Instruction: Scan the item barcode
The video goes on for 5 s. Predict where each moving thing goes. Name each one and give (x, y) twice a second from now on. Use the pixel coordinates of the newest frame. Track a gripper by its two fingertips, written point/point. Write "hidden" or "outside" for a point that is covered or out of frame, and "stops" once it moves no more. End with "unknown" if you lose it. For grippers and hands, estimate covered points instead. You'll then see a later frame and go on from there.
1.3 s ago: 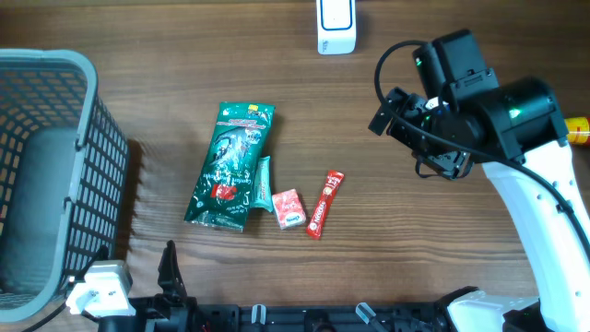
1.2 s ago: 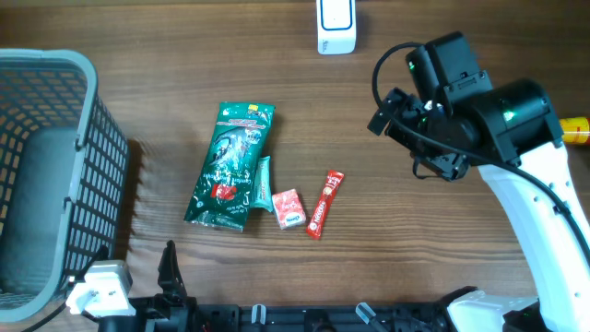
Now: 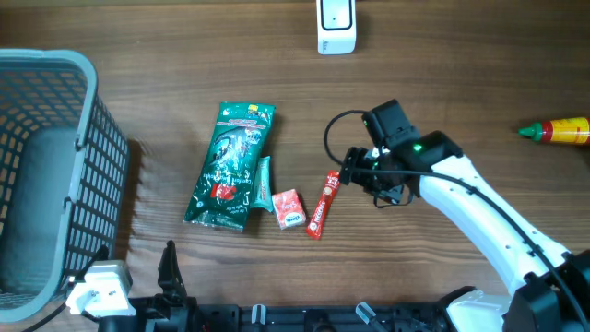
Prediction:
red Nescafe stick sachet: (324, 204) (336, 205) (347, 207) (358, 208) (360, 211) (362, 213) (357, 216) (287, 191) (270, 152) (264, 140) (261, 136)
robot's right gripper: (339, 176)/(369, 188) (323, 212)/(347, 213) (314, 200)/(336, 200) (348, 199)/(367, 195) (349, 212)/(357, 210) (346, 216)/(378, 209) (355, 217)/(355, 217) (285, 195)/(285, 195) (266, 169)/(266, 169) (263, 146)/(263, 146) (256, 129)/(256, 129)

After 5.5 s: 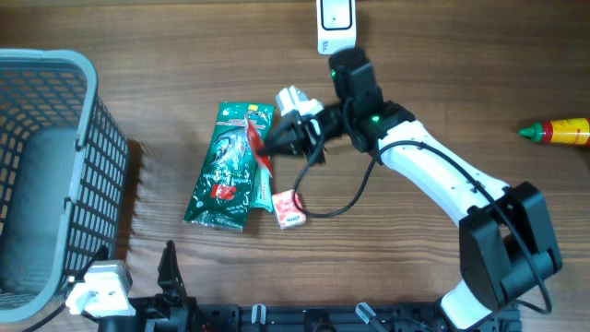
red Nescafe stick sachet: (258, 146) (301, 103) (326, 55) (334, 45) (496, 80) (541, 105) (543, 110) stops
robot's right gripper: (257, 150)/(257, 150) (315, 154)/(315, 154) (313, 54)/(313, 54) (326, 48)/(326, 48) (504, 62)/(505, 62) (532, 85)/(557, 113) (418, 71)/(459, 88) (390, 125)/(444, 140) (320, 189)/(344, 207) (289, 214)/(308, 231) (296, 222)/(297, 222)

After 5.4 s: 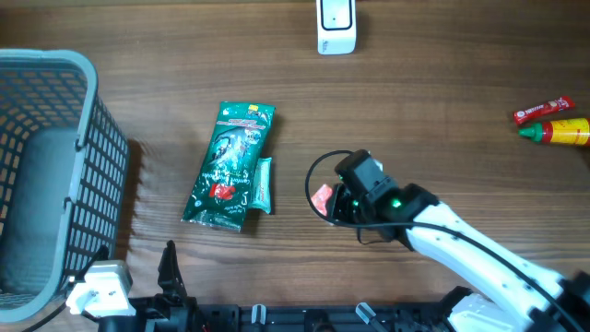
small red and white tissue pack: (328, 201) (329, 202) (330, 200) (332, 200) (322, 201) (316, 202) (316, 203) (304, 203) (292, 207) (292, 211) (304, 192)
robot's right gripper: (326, 202)/(348, 208) (317, 222)/(317, 222) (358, 206)/(359, 207) (371, 200)/(371, 200) (343, 218)/(345, 218) (332, 181)/(345, 182) (318, 201)/(334, 208) (313, 201)/(314, 202) (300, 207)/(300, 207) stops

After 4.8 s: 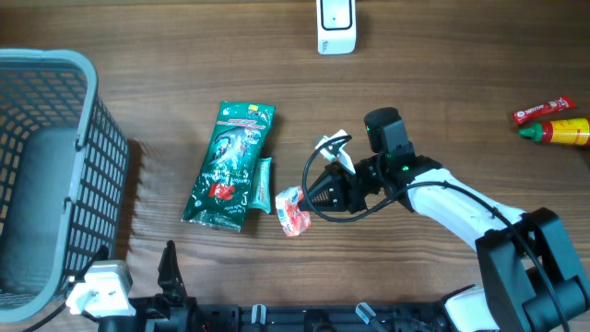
small red and white tissue pack: (292, 211) (321, 164) (350, 117) (379, 70) hidden hidden hidden (544, 88) (550, 93) stops
robot's right gripper: (300, 206)/(300, 206) (299, 203)/(299, 203) (331, 153)/(332, 153) (389, 72)/(390, 72) (374, 0)/outside outside outside (552, 79)/(560, 83) (477, 21)/(505, 54) (270, 123)/(303, 130) (228, 147)/(260, 147)

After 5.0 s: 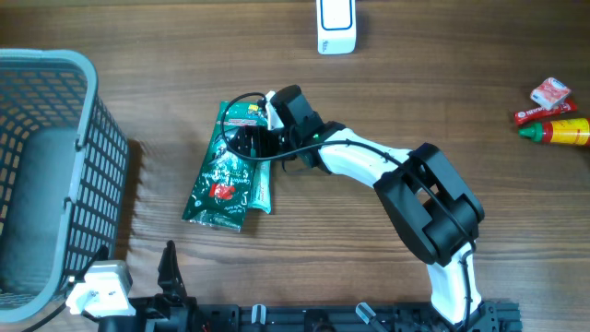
green 3M gloves bag: (230, 165) (256, 177) (282, 189) (305, 202) (315, 219) (308, 169) (302, 159) (307, 156) (312, 153) (316, 177) (319, 121)
small teal wipes packet: (255, 184) (260, 188) (265, 192) (269, 195) stops
robot's right gripper: (228, 147)/(260, 147) (222, 148)/(238, 148) (275, 123)/(275, 123) (342, 194)/(342, 195) (333, 213)/(333, 214) (330, 177)/(330, 178) (324, 171)/(324, 171) (334, 171)/(334, 171) (336, 174)/(336, 174) (334, 161)/(334, 161) (334, 106)/(334, 106)

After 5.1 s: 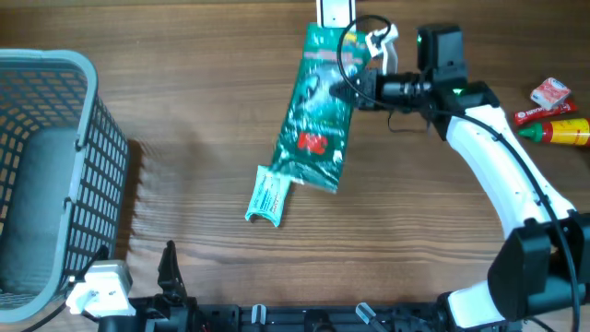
green 3M gloves bag: (320, 106) (316, 68) (316, 64) (399, 82) (465, 96) (483, 102) (501, 108) stops
small teal wipes packet: (269, 195) (269, 195) (269, 195) (269, 195) (269, 195) (269, 195) (269, 195) (268, 195) (286, 205) (317, 217) (324, 209)
robot's right gripper: (332, 90)/(332, 90) (331, 45)/(331, 45) (332, 42)/(332, 42) (402, 62)/(402, 62) (529, 108)/(535, 116) (477, 69)/(506, 109) (285, 188)/(312, 194) (272, 193)/(290, 196) (304, 194)/(305, 195) (332, 240)/(333, 241) (331, 202)/(332, 203)

